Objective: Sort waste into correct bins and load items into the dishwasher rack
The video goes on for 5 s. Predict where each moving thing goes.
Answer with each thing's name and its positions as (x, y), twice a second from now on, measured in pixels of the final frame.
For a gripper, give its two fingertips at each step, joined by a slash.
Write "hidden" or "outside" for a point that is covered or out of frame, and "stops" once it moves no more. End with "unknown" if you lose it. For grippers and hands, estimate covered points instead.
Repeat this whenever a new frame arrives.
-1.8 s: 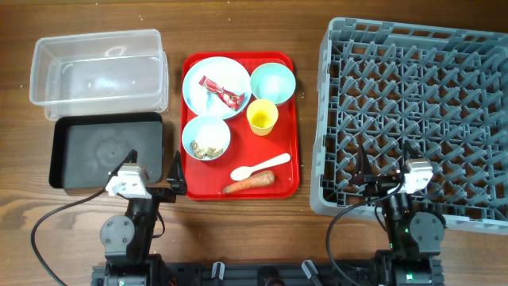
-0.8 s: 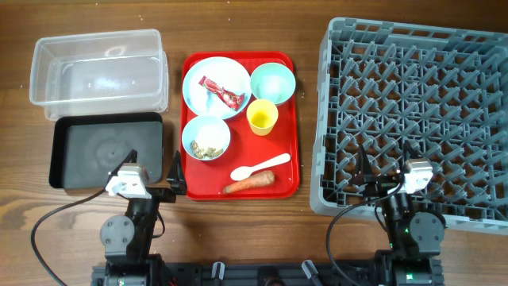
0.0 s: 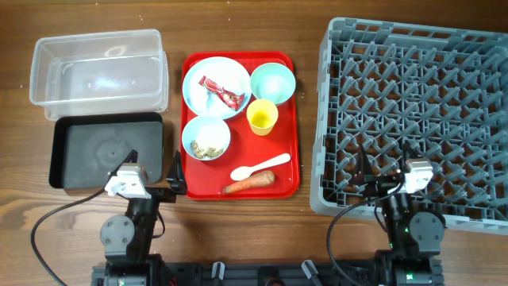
red candy wrapper: (221, 93) (221, 93) (221, 93) (221, 93) (221, 93) (222, 94) (223, 96) (223, 96) (222, 97) (230, 91) (234, 88)
crumpled white napkin: (200, 99) (200, 99) (200, 99) hidden hidden hidden hidden hidden hidden (227, 112) (227, 112)
robot's left gripper: (136, 151)/(176, 152) (132, 145)/(173, 142) (127, 147)/(169, 138) (155, 81)/(192, 77) (190, 100)/(219, 99) (191, 101)/(218, 100) (202, 98)/(208, 98) (192, 73)/(193, 73) (112, 51)/(135, 44) (139, 46)/(164, 41) (166, 64)/(189, 61)
robot's right gripper: (361, 147)/(403, 144) (367, 130)/(410, 131) (364, 124)/(407, 125) stops

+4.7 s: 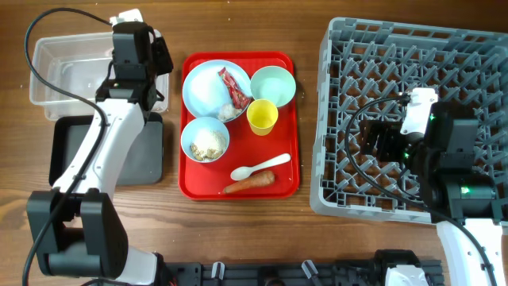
red candy wrapper: (234, 88) (234, 88) (235, 88) (235, 88) (235, 88) (235, 88) (235, 88) (235, 88) (235, 89) (220, 89) (181, 86)
crumpled white napkin: (227, 112) (227, 112) hidden hidden hidden hidden hidden hidden (113, 93) (113, 93) hidden
robot's left gripper: (135, 50)/(160, 44) (193, 82)/(212, 81) (223, 104)/(241, 105) (226, 109)/(228, 110) (203, 79)/(205, 79) (108, 62)/(133, 54) (128, 59)/(153, 53) (202, 67)/(228, 63) (222, 87)/(246, 83) (235, 88)/(235, 88) (192, 50)/(192, 50)

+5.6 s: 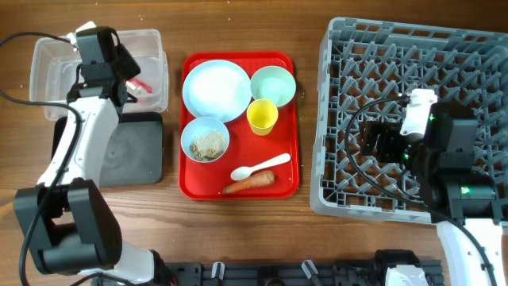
red candy wrapper: (135, 83) (140, 77) stops
yellow cup: (262, 117) (262, 117) (263, 117) (263, 118) (272, 111) (288, 101) (299, 104) (301, 96) (300, 95) (299, 94) (293, 93)
robot's left gripper: (105, 67)/(124, 55) (162, 68)/(187, 63) (240, 108)/(261, 110) (251, 123)/(252, 123) (259, 95)/(259, 95) (278, 102)/(278, 102) (288, 107)/(288, 107) (290, 100)/(290, 100) (290, 100)/(290, 100) (290, 100)/(290, 99) (283, 104)/(291, 97)
robot's right gripper: (362, 125)/(404, 126) (362, 125)/(404, 126) (362, 125)/(404, 126) (362, 126)/(404, 127) (337, 106)/(372, 101) (308, 117)/(321, 100) (302, 117)/(310, 100) (302, 118)/(310, 101) (303, 113)/(310, 99) stops

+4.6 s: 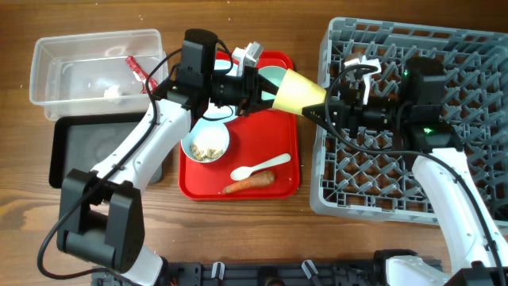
yellow cup: (299, 94) (291, 93) (280, 91) (278, 84) (278, 84) (278, 84) (277, 83) (275, 82) (260, 66) (269, 67) (294, 82)
robot's left gripper: (290, 99)/(290, 99) (278, 109)/(287, 100) (236, 111)/(251, 101) (237, 88)/(254, 81) (232, 62)/(256, 61) (241, 64)/(264, 66) (257, 77)/(275, 80) (265, 80)/(265, 80) (243, 64)/(243, 64) (261, 72)/(261, 72) (284, 86)/(284, 86)
robot's right gripper: (304, 111)/(309, 97) (304, 110)/(310, 97) (307, 104)/(317, 96) (312, 108)/(329, 103) (318, 117)/(339, 114) (320, 119)/(341, 117) (320, 119)/(341, 117) (320, 119)/(341, 117) (318, 112)/(341, 108) (301, 118)/(311, 92) (303, 106)/(312, 71)

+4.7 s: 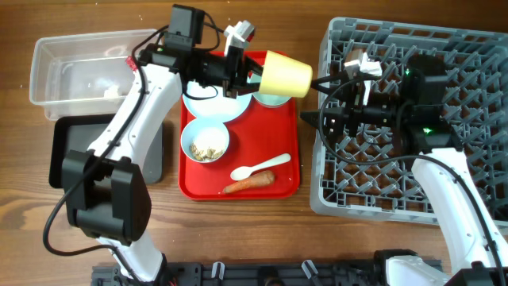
yellow cup: (286, 75) (302, 87) (305, 91) (304, 94) (324, 98) (387, 100) (457, 131) (474, 153) (478, 150) (479, 153) (472, 151)
robot's left gripper: (278, 82)/(278, 82) (296, 95)/(296, 95) (299, 98)/(299, 98) (294, 101)/(301, 93) (208, 100)/(225, 93) (170, 94)/(190, 85) (169, 96)/(190, 87) (169, 97)/(190, 88) (169, 100)/(190, 90) stops
robot's right gripper: (302, 114)/(311, 84) (303, 108)/(311, 73) (305, 107)/(309, 80) (305, 105)/(309, 83) (315, 91)/(326, 79) (383, 106)/(413, 108) (460, 122)/(488, 139) (481, 133)/(502, 154) (482, 130)/(503, 150) (486, 132)/(506, 153) (466, 114)/(496, 144)

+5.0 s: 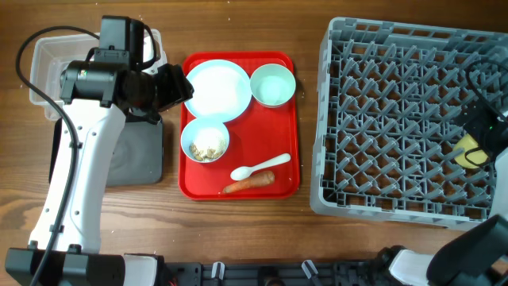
mint green bowl: (272, 85) (272, 85) (272, 85) (272, 85) (269, 88) (325, 29) hidden hidden hidden hidden hidden
robot's left gripper: (166, 101)/(192, 89) (161, 105)/(192, 91) (153, 110)/(186, 96) (153, 109)/(186, 95) (153, 109)/(186, 95) (152, 109)/(186, 95) (152, 110)/(186, 95) (152, 109)/(186, 95) (152, 109)/(186, 94) (220, 134)/(250, 130) (236, 134)/(236, 134)
robot's right gripper: (466, 114)/(496, 144) (360, 90)/(399, 92) (291, 65)/(324, 58) (277, 81)/(301, 79) (289, 87)/(290, 87) (359, 25)/(360, 25) (506, 65)/outside (506, 87)/(506, 87) (425, 79)/(468, 92) (350, 88)/(389, 92) (351, 90)/(389, 94)

